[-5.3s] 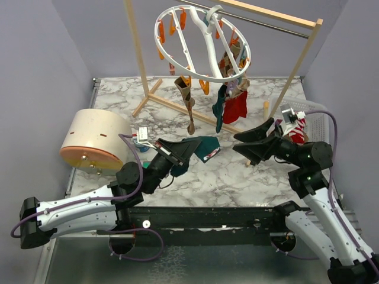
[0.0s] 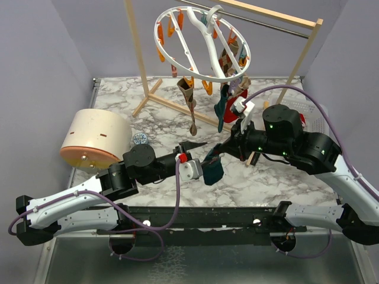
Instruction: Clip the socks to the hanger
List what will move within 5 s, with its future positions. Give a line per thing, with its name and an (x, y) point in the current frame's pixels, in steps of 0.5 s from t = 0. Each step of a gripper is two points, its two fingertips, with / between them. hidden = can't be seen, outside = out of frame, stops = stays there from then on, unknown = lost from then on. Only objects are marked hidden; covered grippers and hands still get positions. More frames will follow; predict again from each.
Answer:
dark green Christmas sock: (212, 166) (211, 164) (210, 163) (209, 161) (208, 160) (207, 158) (206, 157) (205, 155) (204, 154) (203, 152) (201, 151)
robot's left gripper: (208, 144)/(212, 159) (210, 144)/(214, 159) (203, 143)/(209, 160) (210, 150)/(212, 157) (214, 154)/(214, 154) (210, 153)/(210, 153) (209, 153)/(209, 154) (209, 153)/(209, 153) (193, 131)/(205, 150) (189, 135)/(199, 149) (199, 134)/(208, 149)
robot's right gripper: (220, 147)/(220, 147) (218, 149)/(218, 149) (219, 147)/(219, 147) (219, 149)/(219, 149) (219, 149)/(219, 148) (223, 147)/(231, 137) (214, 147)/(223, 136) (212, 147)/(217, 140) (214, 142)/(214, 142) (210, 131)/(210, 131) (205, 131)/(205, 131)

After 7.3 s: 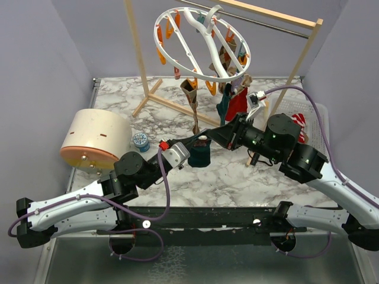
dark green Christmas sock: (200, 150) (200, 151) (198, 155) (194, 155) (191, 156) (188, 158) (189, 152) (196, 141) (203, 127) (210, 114) (214, 108)
robot's left gripper: (198, 136)/(198, 136) (200, 137)/(200, 137) (199, 142)/(199, 142) (193, 142)/(193, 142) (190, 144)/(190, 144) (186, 146)/(186, 146) (189, 144)/(189, 144) (203, 124)/(203, 124) (205, 103)/(206, 103) (214, 92)/(214, 92) (217, 89)/(217, 89)
robot's right gripper: (207, 131)/(209, 131) (216, 125)/(227, 123) (227, 106)/(242, 102) (211, 95)/(224, 92) (227, 81)/(240, 81) (244, 73)/(256, 76) (248, 85)/(263, 85) (251, 88)/(266, 88) (239, 80)/(254, 81) (238, 77)/(253, 77) (234, 81)/(247, 81)

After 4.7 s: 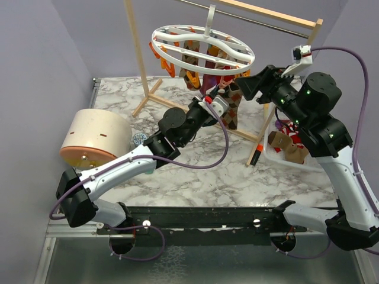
dark green Christmas sock: (213, 108) (215, 108) (215, 109) (213, 112) (213, 113) (213, 112) (213, 113) (213, 113) (216, 114) (219, 117) (219, 119)
robot's left gripper: (216, 90)/(216, 90) (219, 90)/(219, 90) (220, 91)/(220, 91) (216, 96)/(216, 96) (215, 97)/(215, 97) (215, 97)/(215, 97) (214, 97)/(214, 97) (214, 98)/(214, 98) (217, 98)/(217, 98) (220, 99)/(220, 99) (221, 102)/(221, 102)
robot's right gripper: (237, 78)/(251, 78) (226, 84)/(239, 84) (224, 80)/(238, 81) (226, 78)/(240, 79) (230, 74)/(244, 76) (234, 73)/(244, 74) (235, 73)/(244, 74) (237, 73)/(241, 74) (235, 75)/(239, 75) stops

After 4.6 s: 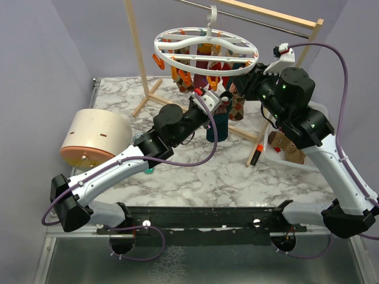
robot's right gripper: (234, 77)/(239, 78) (234, 77)/(238, 78) (233, 78)/(237, 78) (233, 78)/(237, 78) (232, 78)/(236, 78) (232, 78)/(236, 78) (231, 80)/(235, 80) (228, 83)/(232, 83) (224, 84)/(235, 83) (223, 85)/(241, 84) (240, 100)/(259, 95)

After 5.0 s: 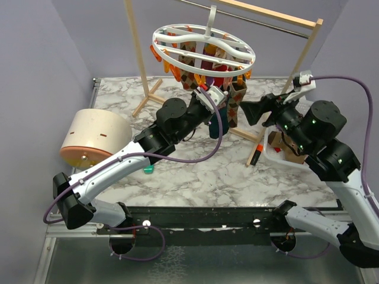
dark green Christmas sock: (219, 115) (225, 111) (227, 111) (231, 109) (233, 107) (232, 107) (231, 108) (229, 108) (227, 108) (226, 109) (224, 109)
plain brown sock: (287, 146) (287, 146) hidden hidden (287, 146) (287, 146) (286, 147) (293, 136) (301, 123) (289, 126) (278, 128)
robot's left gripper: (218, 95)/(221, 97) (212, 95)/(220, 103) (197, 107)/(214, 123) (176, 123)/(196, 138) (172, 130)/(193, 142) (170, 130)/(191, 140) (173, 132)/(194, 142) stops
robot's right gripper: (241, 102)/(260, 97) (254, 123)/(274, 119) (253, 136)/(271, 136) (250, 149)/(264, 153) (280, 140)/(290, 150) (295, 120)/(304, 132) (286, 137)/(296, 147) (291, 139)/(291, 139) (310, 109)/(310, 109) (300, 110)/(300, 110) (285, 109)/(298, 120)

